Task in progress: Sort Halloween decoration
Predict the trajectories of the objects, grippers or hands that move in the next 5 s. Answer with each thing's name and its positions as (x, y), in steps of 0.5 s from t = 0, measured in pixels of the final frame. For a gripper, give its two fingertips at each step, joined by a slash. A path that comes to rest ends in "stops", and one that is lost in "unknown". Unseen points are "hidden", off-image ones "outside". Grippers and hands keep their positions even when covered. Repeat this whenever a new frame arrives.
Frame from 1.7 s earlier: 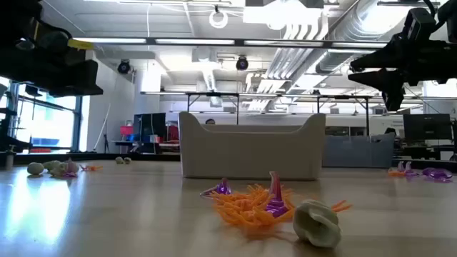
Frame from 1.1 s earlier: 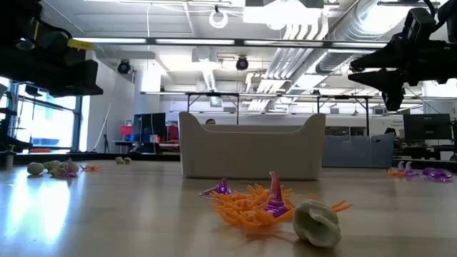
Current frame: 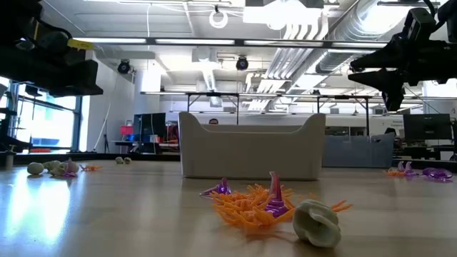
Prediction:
robot's left gripper: (99, 91)/(104, 91) (99, 91)/(104, 91) (118, 91)/(121, 86) (123, 85)/(123, 78) (123, 87)/(124, 80) (122, 89)/(124, 82) (124, 82)/(126, 75) (124, 37)/(126, 31) (102, 59)/(102, 57) (109, 93)/(107, 95) (115, 120)/(115, 121)

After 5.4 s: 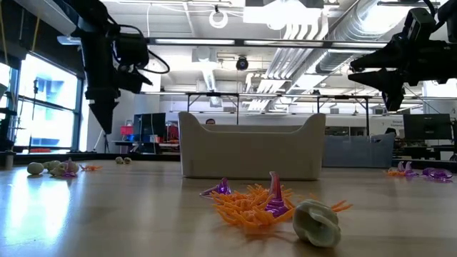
small white toy skull: (119, 161) (119, 161) (119, 161) hidden hidden hidden hidden hidden (148, 161) stops
robot's left gripper: (113, 133)/(113, 134) (118, 150)/(119, 151) (121, 152)/(123, 154) (122, 151)/(125, 153) (119, 162)/(121, 165) (120, 162)/(122, 165) (121, 162)/(123, 165) (122, 164)/(123, 165) (123, 163)/(123, 163) (130, 149)/(133, 150) (133, 159)/(138, 160)

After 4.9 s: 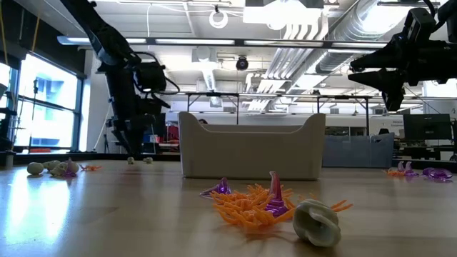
small white toy skull: (131, 161) (131, 161) (129, 160) (125, 160) (124, 160) (126, 161) (126, 161) (126, 161) (126, 161) (125, 160) (123, 152)
robot's left gripper: (134, 157)/(139, 158) (133, 162)/(138, 164) (134, 163)/(136, 163) (131, 160)/(133, 160) (130, 154)/(132, 154) (126, 155)/(128, 155) (124, 155)/(134, 154) (122, 165)/(134, 165) (125, 166)/(128, 166) (125, 161)/(126, 161) (122, 154)/(124, 154)

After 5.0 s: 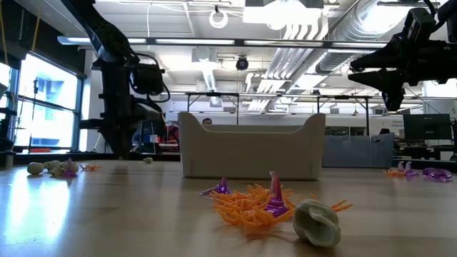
small white toy skull: (123, 154) (125, 116) (147, 86) (189, 74) (213, 89) hidden hidden hidden hidden hidden hidden
robot's left gripper: (123, 156)/(124, 155) (126, 113)/(128, 113) (151, 84)/(153, 83) (198, 77)/(199, 75) (217, 91)/(221, 84) (191, 99)/(196, 95) (156, 120)/(160, 121) (146, 136)/(150, 137) (146, 150)/(149, 153) (148, 154)/(152, 156) (150, 154)/(153, 156)

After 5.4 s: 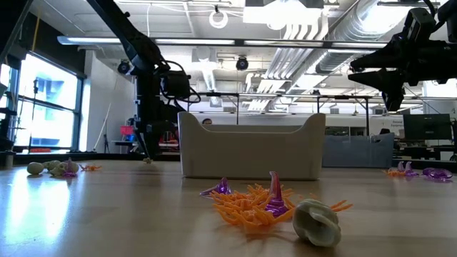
small white toy skull: (148, 161) (148, 161) (148, 161) (152, 151) (160, 134) (203, 97) (237, 83) hidden hidden hidden hidden
robot's left gripper: (150, 155)/(153, 157) (148, 163)/(151, 164) (148, 164)/(149, 164) (147, 156)/(148, 156) (163, 129)/(164, 129) (210, 91)/(211, 90) (245, 83)/(247, 81) (245, 95)/(255, 87) (220, 102)/(231, 96) (141, 88)/(151, 88) (84, 103)/(95, 107)

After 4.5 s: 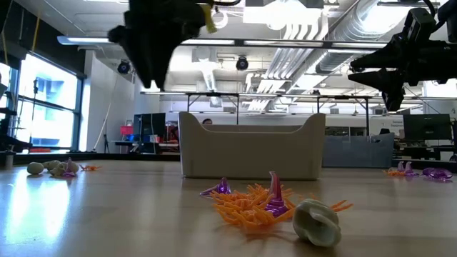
small white toy skull: (52, 166) (52, 166) (52, 166) (52, 166) (56, 166) (56, 166) (59, 166) (58, 166) (55, 166) (67, 157) (79, 148)
robot's left gripper: (141, 88)/(151, 88) (84, 103)/(95, 107) (60, 122)/(74, 124) (44, 142)/(57, 144) (58, 163)/(68, 164) (60, 166)/(70, 167) (62, 166)/(68, 167) (61, 168)/(65, 168) (53, 175)/(58, 176) (57, 167)/(60, 167) (76, 149)/(79, 149)

